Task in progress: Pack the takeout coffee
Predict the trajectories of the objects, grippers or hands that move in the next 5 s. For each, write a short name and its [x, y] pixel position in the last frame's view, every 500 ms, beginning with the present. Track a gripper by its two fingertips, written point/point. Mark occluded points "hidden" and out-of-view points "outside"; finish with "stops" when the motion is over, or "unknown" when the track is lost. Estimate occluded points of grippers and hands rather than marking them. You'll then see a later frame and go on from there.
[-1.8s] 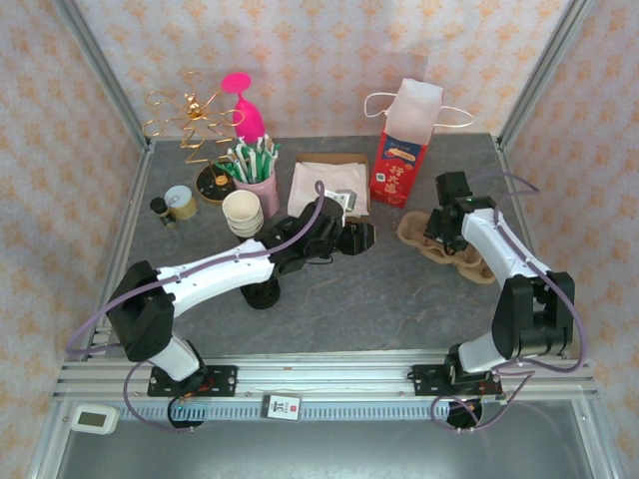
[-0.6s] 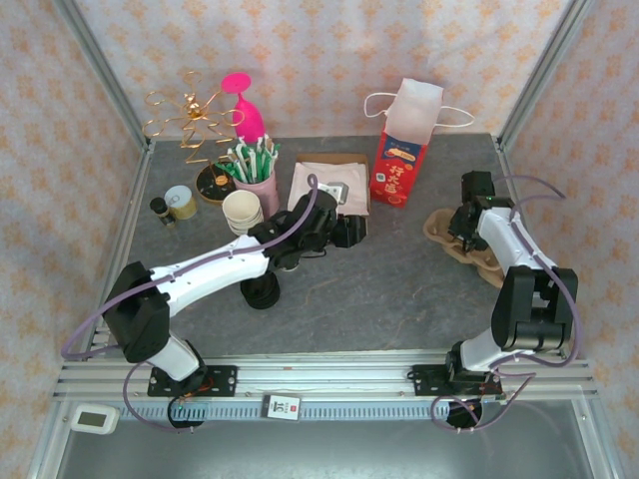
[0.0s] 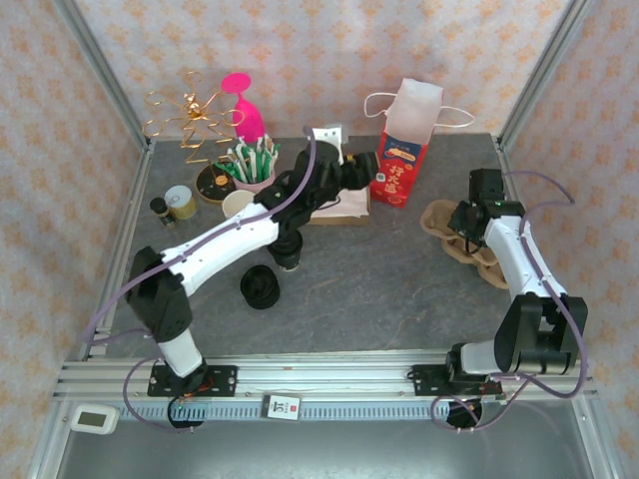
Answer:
red paper bag: [404, 146] [404, 142] [404, 139] [401, 146] [399, 165] [394, 182] [389, 210] [395, 267] [387, 319] [371, 349] [374, 333]
brown pulp cup carrier: [459, 233] [457, 230] [454, 227] [455, 226] [458, 225] [461, 225] [469, 226] [477, 224] [469, 224] [466, 222] [466, 220]
robot's left gripper: [350, 158]/[372, 156] [375, 137]/[397, 133] [373, 135]/[385, 133] [383, 136]/[384, 136] [400, 138]/[401, 138] [381, 135]/[382, 135] [367, 157]/[367, 156] [374, 188]/[379, 187] [375, 253]/[395, 258] [336, 304]/[359, 309] [320, 303]/[337, 305]
robot's right gripper: [459, 224]/[472, 232] [455, 221]/[468, 229] [454, 219]/[467, 227] [456, 217]/[469, 225] [464, 214]/[477, 222] [466, 217]/[478, 225] [471, 222]/[483, 231] [479, 215]/[490, 224] [473, 217]/[484, 226] [469, 215]/[480, 224] [467, 215]/[477, 223]

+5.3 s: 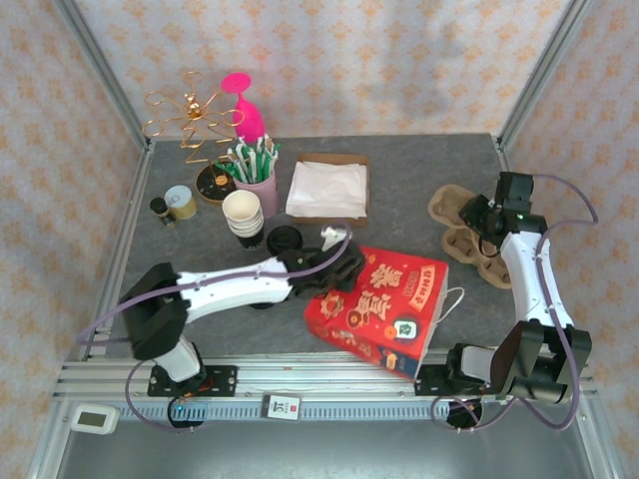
red paper bag: [378, 309] [377, 291] [369, 283] [365, 274] [370, 263] [404, 242] [410, 232] [374, 239] [351, 239] stops
brown pulp cup carrier: [466, 219] [468, 213] [469, 211] [469, 210] [471, 206] [479, 191] [474, 182] [451, 182] [426, 185] [409, 187] [385, 191]
robot's left gripper: [333, 268]/[350, 271] [358, 243]/[383, 252] [380, 315]/[410, 345] [374, 314]/[393, 338] [392, 296]/[394, 297] [404, 254]/[405, 255] [373, 231]/[374, 231] [343, 227]/[343, 227] [323, 212]/[336, 215] [280, 233]/[309, 224] [309, 247]/[327, 236]
robot's right gripper: [468, 212]/[478, 221] [470, 207]/[480, 215] [472, 204]/[481, 213] [471, 204]/[481, 213] [473, 203]/[483, 212] [483, 185]/[493, 194] [485, 176]/[496, 185] [465, 175]/[477, 183] [422, 177]/[435, 182] [406, 180]/[419, 183] [384, 186]/[397, 188]

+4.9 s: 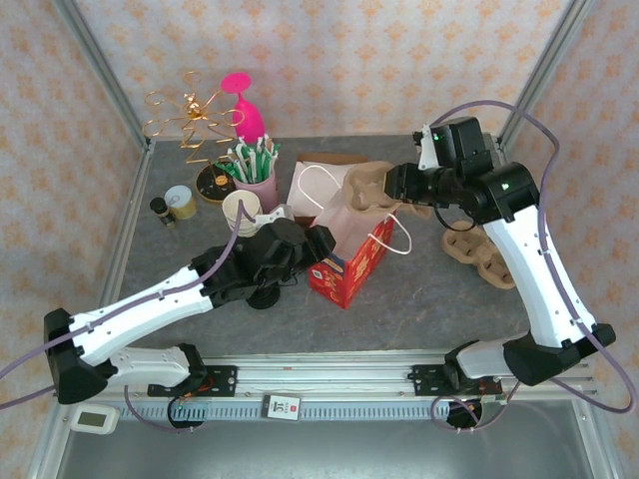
red paper bag: [348, 238] [356, 237] [364, 237] [358, 245] stops
brown pulp cup carrier: [388, 191] [373, 191] [361, 193] [366, 212] [370, 211] [367, 210] [364, 209] [360, 209] [362, 216] [362, 223] [357, 228]
robot's left gripper: [308, 251]/[329, 237] [306, 228]/[312, 224] [310, 216]/[313, 215] [307, 213]/[309, 213] [305, 211]/[308, 210] [305, 211]/[309, 209] [306, 210]/[310, 209] [308, 210]/[311, 208] [308, 209]/[311, 207] [309, 207]/[313, 206] [313, 207]/[316, 205]
robot's right gripper: [388, 184]/[401, 186] [372, 188]/[384, 188] [360, 185]/[372, 185] [366, 204]/[377, 205] [371, 204]/[382, 205] [366, 206]/[376, 208] [363, 193]/[373, 194] [362, 201]/[373, 201] [361, 203]/[371, 203] [364, 217]/[373, 217] [355, 221]/[364, 222]

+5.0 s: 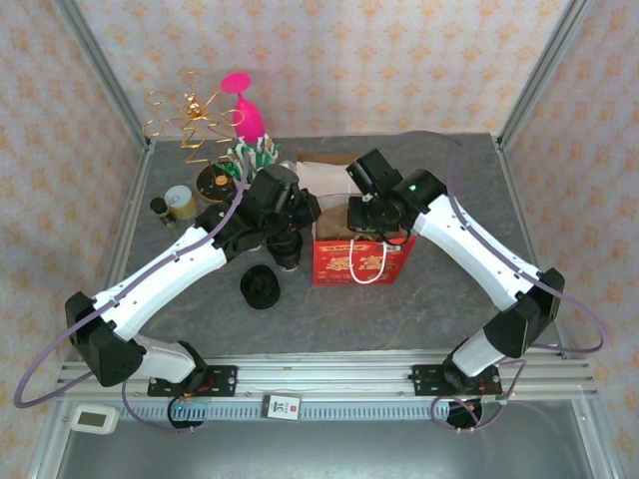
red paper bag: [361, 242] [360, 247] [360, 249] [362, 246] [364, 245] [364, 243] [365, 243] [367, 243] [382, 242] [412, 240] [422, 238]
brown pulp cup carrier: [357, 228] [355, 236] [354, 242] hidden hidden hidden hidden hidden hidden hidden hidden
robot's left gripper: [313, 207]/[316, 205] [312, 210]/[315, 209] [312, 209]/[315, 208] [310, 208]/[314, 206] [315, 205]/[319, 203] [313, 199]/[330, 193] [247, 184]/[269, 175] [194, 220]/[217, 209] [216, 237]/[235, 229] [248, 236]/[265, 229] [216, 239]/[234, 230]
robot's right gripper: [355, 222]/[364, 222] [355, 231]/[364, 231] [352, 238]/[366, 238] [346, 233]/[375, 233] [346, 212]/[387, 213] [354, 199]/[396, 202] [304, 190]/[348, 189] [262, 208]/[298, 203] [287, 227]/[323, 220] [337, 188]/[374, 187] [276, 216]/[315, 206]

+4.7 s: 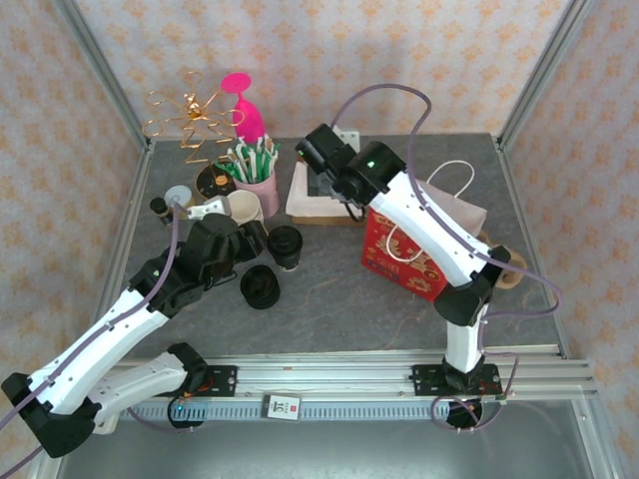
black lidded coffee cup: [286, 247] [286, 247] [286, 247] [286, 247] [286, 247] [286, 246] [296, 234] [316, 206] [336, 179] [341, 173] [344, 171]
robot's left gripper: [241, 234]/[259, 227] [208, 242]/[227, 233] [203, 244]/[223, 233] [203, 245]/[223, 234] [203, 245]/[223, 234] [203, 245]/[223, 234] [207, 246]/[227, 235] [236, 238]/[255, 229] [321, 247]/[343, 240] [376, 244]/[398, 235] [395, 248]/[401, 246]
robot's right gripper: [322, 181]/[361, 180] [272, 234]/[308, 223] [264, 244]/[297, 233] [269, 244]/[297, 234] [268, 245]/[296, 235] [270, 243]/[295, 235] [275, 229]/[301, 222] [298, 198]/[327, 194] [330, 164]/[360, 165] [332, 164]/[362, 163] [335, 161]/[365, 161]

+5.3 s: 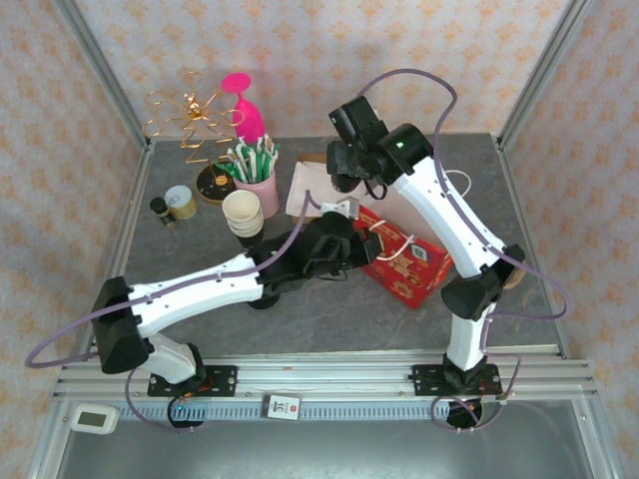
red paper bag: [408, 242] [378, 245] [346, 237] [337, 236] [335, 236] [337, 235] [330, 231] [321, 228] [321, 228] [321, 230] [330, 248]
brown pulp cup carrier: hidden [367, 251] [337, 241] [329, 241] [329, 242] [333, 241] [327, 238] [319, 235] [319, 235] [318, 237] hidden
black lidded coffee cup: [345, 170] [358, 161] [366, 161] [377, 163] [388, 165] [387, 166] [374, 167] [355, 171] [338, 197] [330, 234] [332, 245]
robot's left gripper: [380, 241]/[381, 241] [335, 244]/[335, 244] [296, 219]/[297, 219] [263, 212]/[287, 211] [288, 217]/[309, 212] [308, 222]/[318, 219] [297, 205]/[297, 205] [298, 199]/[299, 199] [298, 199]/[299, 199] [300, 201]/[300, 201] [302, 217]/[302, 217]
robot's right gripper: [338, 160]/[367, 160] [352, 151]/[381, 152] [359, 151]/[388, 152] [374, 154]/[405, 157] [383, 154]/[414, 157] [383, 157]/[413, 160] [376, 152]/[406, 155] [354, 159]/[383, 160] [330, 186]/[358, 185] [324, 223]/[352, 221] [323, 238]/[350, 236]

